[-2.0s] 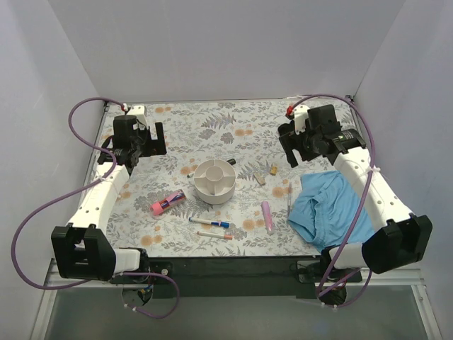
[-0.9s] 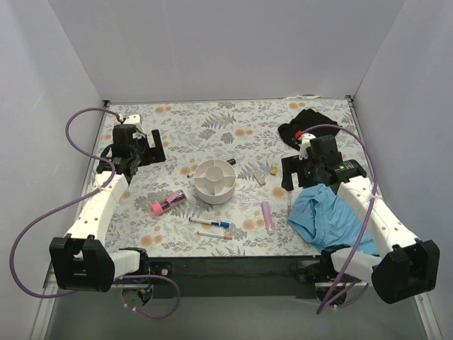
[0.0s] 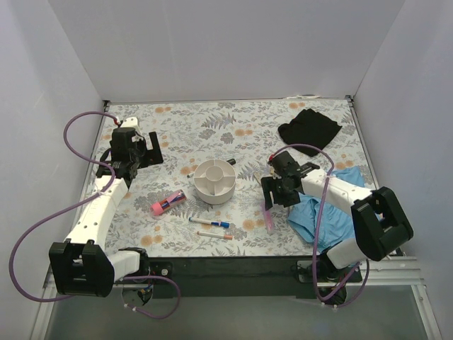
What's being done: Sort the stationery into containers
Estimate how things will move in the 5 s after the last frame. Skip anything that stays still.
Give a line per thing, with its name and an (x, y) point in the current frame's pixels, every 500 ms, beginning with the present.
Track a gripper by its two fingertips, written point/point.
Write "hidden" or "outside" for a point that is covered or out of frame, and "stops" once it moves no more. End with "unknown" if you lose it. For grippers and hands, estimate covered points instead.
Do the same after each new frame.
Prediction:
pink highlighter: (267, 217) (267, 217) (265, 208) (250, 174) (217, 154) (214, 149) (217, 151) (218, 159) (220, 163) (222, 168) hidden
robot's left gripper: (133, 159)/(159, 154) (134, 159)/(160, 154) (134, 158)/(160, 153) (133, 159)/(160, 154) (132, 164)/(158, 159) (132, 161)/(158, 156) (133, 161)/(159, 156) (133, 160)/(159, 155) (131, 158)/(157, 154) (125, 152)/(153, 147) (129, 163)/(155, 156)
robot's right gripper: (267, 208)/(284, 205) (257, 206)/(273, 203) (261, 208)/(270, 206) (256, 174)/(259, 173) (214, 144)/(218, 141) (207, 139)/(211, 135) (213, 138)/(216, 135) (213, 146)/(217, 143) (212, 154)/(219, 148) (228, 146)/(239, 135) (249, 198)/(255, 185)

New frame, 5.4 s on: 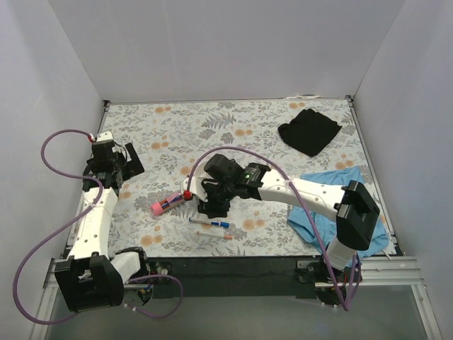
orange-capped white marker: (214, 235) (214, 235) (214, 235) (214, 235) (214, 235) (214, 235) (213, 237) (222, 220) (224, 195) (213, 155) (207, 141)
robot's left gripper: (112, 177)/(138, 166) (111, 180)/(137, 169) (121, 177)/(144, 169) (184, 189)/(191, 206) (217, 224)/(217, 239) (226, 229)/(226, 236) (224, 236)/(224, 243) (229, 237)/(229, 239) (247, 174)/(248, 177) (213, 128)/(215, 129) (208, 132)/(210, 133)
robot's right gripper: (208, 217)/(207, 205) (203, 229)/(201, 218) (222, 238)/(221, 228) (251, 194)/(258, 182) (264, 190)/(273, 180) (274, 180)/(285, 173) (276, 183)/(287, 177) (277, 185)/(288, 178) (285, 171)/(296, 166) (285, 167)/(296, 162) (286, 165)/(297, 160)

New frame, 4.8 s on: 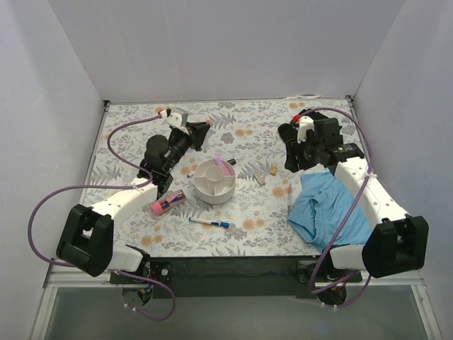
orange-capped white marker: (207, 135) (208, 148) (207, 164) stops
blue-capped white marker: (209, 222) (209, 222) (209, 222) (209, 222) (209, 222) (209, 222) (210, 222) (207, 222) (203, 186) (201, 140) (201, 140)
robot's left gripper: (207, 123)/(210, 124) (208, 136)/(211, 137) (200, 140)/(215, 144) (198, 137)/(208, 164) (219, 219)/(215, 239) (223, 225)/(222, 236) (226, 222)/(226, 232) (225, 224)/(225, 226) (241, 172)/(242, 176) (207, 121)/(211, 122) (199, 126)/(203, 126)
robot's right gripper: (286, 166)/(297, 161) (285, 161)/(296, 156) (283, 163)/(294, 158) (281, 164)/(293, 158) (282, 175)/(294, 168) (282, 183)/(294, 176) (282, 188)/(294, 181) (282, 188)/(294, 181) (284, 187)/(296, 180) (286, 176)/(299, 170) (287, 172)/(299, 165)

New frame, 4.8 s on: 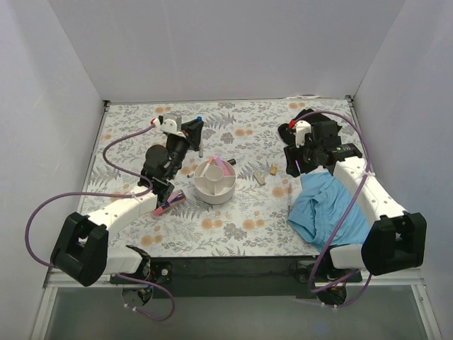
blue-capped white marker: (200, 137) (201, 144) (202, 152) (204, 158) (207, 162) (207, 162) (207, 162) (207, 162) (211, 162) stops
green-capped white marker: (204, 169) (204, 169) (204, 169) (204, 169) (204, 169) (204, 169) (204, 169) (204, 169) (201, 165) (194, 149) (197, 140)
robot's left gripper: (199, 120)/(202, 121) (201, 132)/(205, 132) (202, 139)/(205, 140) (204, 143)/(207, 144) (188, 108)/(211, 120) (170, 138)/(182, 144) (182, 163)/(191, 170) (193, 169)/(199, 175) (202, 169)/(204, 171) (192, 164)/(194, 166) (200, 141)/(202, 143)

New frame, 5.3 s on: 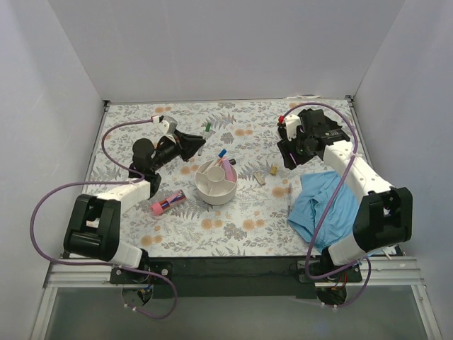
green-capped white marker: (205, 140) (207, 147) (210, 156) (213, 166) stops
thin purple pen: (290, 199) (290, 199) (290, 199) (290, 199) (290, 199) (290, 199) (290, 199) (290, 199) (290, 199) (269, 187) (236, 177)
robot's left gripper: (203, 138)/(206, 139) (206, 146)/(208, 148) (210, 156)/(212, 157) (203, 153)/(215, 163) (185, 119)/(187, 119) (186, 179)/(187, 179) (175, 179)/(191, 174) (175, 178)/(190, 174) (173, 177)/(189, 173) (166, 173)/(183, 171) (154, 171)/(174, 175)
robot's right gripper: (285, 165)/(297, 157) (284, 166)/(296, 158) (283, 167)/(294, 158) (284, 171)/(295, 162) (263, 189)/(269, 178) (242, 204)/(242, 202) (271, 188)/(285, 184) (287, 187)/(299, 187) (291, 187)/(291, 188) (278, 163)/(278, 163) (227, 164)/(227, 164)

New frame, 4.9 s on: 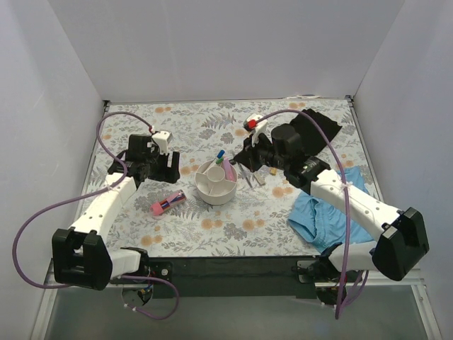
thin purple pen: (244, 174) (226, 178) (222, 172) (223, 176) (226, 182) (229, 188) stops
robot's left gripper: (161, 172)/(179, 176) (148, 174)/(168, 176) (146, 175)/(166, 176) (147, 176)/(167, 177) (145, 175)/(166, 176) (136, 164)/(161, 169) (137, 184)/(156, 195) (146, 206)/(160, 221) (153, 202)/(164, 214) (155, 210)/(162, 218) (154, 193)/(161, 200)
robot's right gripper: (236, 156)/(236, 156) (212, 162)/(212, 162) (212, 157)/(212, 157) (216, 163)/(216, 163) (217, 168)/(221, 164) (220, 165)/(229, 152) (198, 181)/(200, 163) (201, 183)/(203, 165) (202, 182)/(203, 164) (202, 182)/(204, 164) (207, 184)/(209, 167)

